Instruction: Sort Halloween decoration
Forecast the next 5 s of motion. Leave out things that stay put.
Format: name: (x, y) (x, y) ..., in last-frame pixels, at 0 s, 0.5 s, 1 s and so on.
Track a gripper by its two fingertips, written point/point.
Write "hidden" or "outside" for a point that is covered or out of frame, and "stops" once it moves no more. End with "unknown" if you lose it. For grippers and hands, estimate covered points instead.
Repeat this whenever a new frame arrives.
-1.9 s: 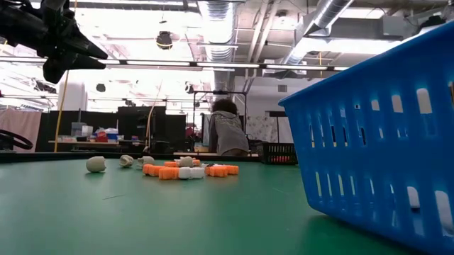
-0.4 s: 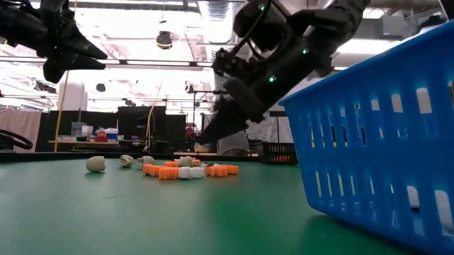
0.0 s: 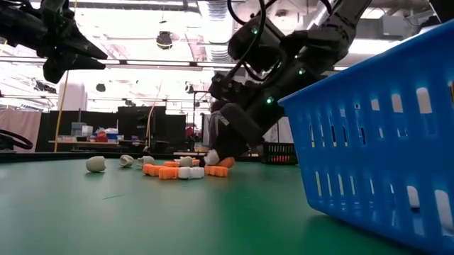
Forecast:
orange toy figure: (226, 163) (233, 166) (233, 166) (233, 166) (233, 166) (233, 166) (233, 166) (233, 166) hidden (231, 125) hidden
robot's right gripper: (204, 169)/(209, 167) (214, 172)/(215, 171) (209, 109)/(209, 109) outside outside outside/(375, 38) (239, 74)/(239, 80) (223, 136)/(223, 135) (223, 174)/(224, 172) (229, 161)/(229, 160) (257, 95)/(258, 95)

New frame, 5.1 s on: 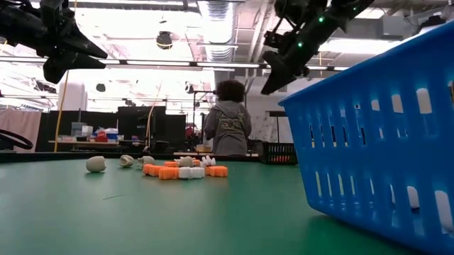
white toy ghost: (208, 162) (208, 162) (208, 162) (208, 162) (208, 162) (206, 164) (205, 163) (215, 135) (225, 108) hidden hidden
robot's right gripper: (264, 92)/(264, 92) (280, 131)/(280, 131) (274, 134)/(282, 134) (226, 83)/(232, 86) (204, 133)/(211, 135) (198, 157)/(208, 158) (207, 170)/(216, 170) (211, 164)/(212, 164) (223, 102)/(223, 102) outside outside

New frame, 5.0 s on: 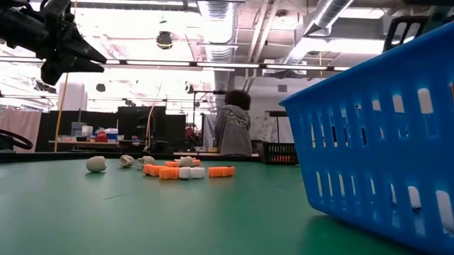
orange toy figure: (221, 171) (221, 171) (221, 171) (221, 171) (220, 171) (218, 171) (221, 165) (242, 134) (271, 111) (284, 137) (283, 159)
robot's right gripper: outside outside (255, 53)/(250, 67) (229, 80)/(226, 83) (216, 145)/(213, 144) (222, 179)/(218, 175) (223, 178)/(223, 178) (236, 119)/(236, 119) (273, 107)/(273, 107) (278, 133)/(282, 132) (276, 128)/(283, 127)

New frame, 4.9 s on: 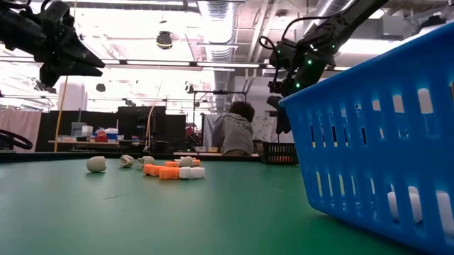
white toy ghost: (192, 173) (192, 173) (192, 173) (192, 173) (192, 173) (192, 172) (191, 172) (190, 173) (190, 172) (251, 180) (350, 197)
orange toy figure: (170, 173) (170, 173) (170, 173) (170, 173) (170, 173) (170, 173) (170, 173) (169, 173) (164, 172) stops
robot's right gripper: (277, 132)/(284, 131) (260, 77)/(265, 81) (242, 12)/(242, 23) (188, 43)/(188, 52) (191, 144)/(189, 145) (201, 162)/(199, 160) (201, 162)/(197, 160) (198, 174)/(195, 170) (198, 176)/(198, 176) (233, 103)/(233, 103) outside

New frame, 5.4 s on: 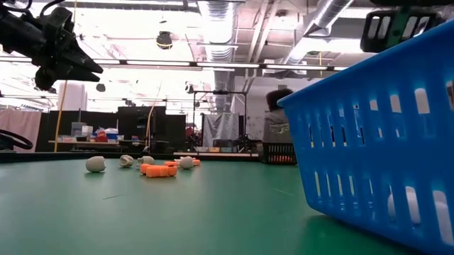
orange toy figure: (161, 171) (161, 171) (161, 171) (161, 171) (161, 171) (161, 171) (161, 171) (161, 169) (164, 170) (210, 117) hidden
robot's right gripper: outside (231, 16)/(230, 30) (171, 88)/(173, 91) (169, 151)/(170, 150) (171, 152)/(172, 151) (170, 152)/(170, 150) (165, 144)/(166, 143) (158, 165)/(159, 162) (163, 177)/(164, 175) (191, 111)/(191, 111) (270, 88)/(270, 88)

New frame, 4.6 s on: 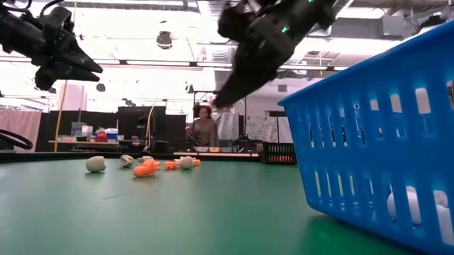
orange toy figure: (221, 103) hidden (278, 159) stops
orange toy figure: (146, 169) (146, 169) (146, 169) (146, 169) (146, 169) (146, 169) (146, 167) (146, 157) (180, 132) (233, 103) hidden
robot's right gripper: (213, 102)/(213, 102) (271, 95)/(271, 95) (274, 135)/(277, 135) (248, 118)/(255, 121) (187, 107)/(185, 108) (134, 125)/(132, 125) (145, 160)/(141, 159) (149, 173)/(148, 173) (176, 116)/(176, 116) (256, 108)/(257, 107) (274, 132)/(276, 131)

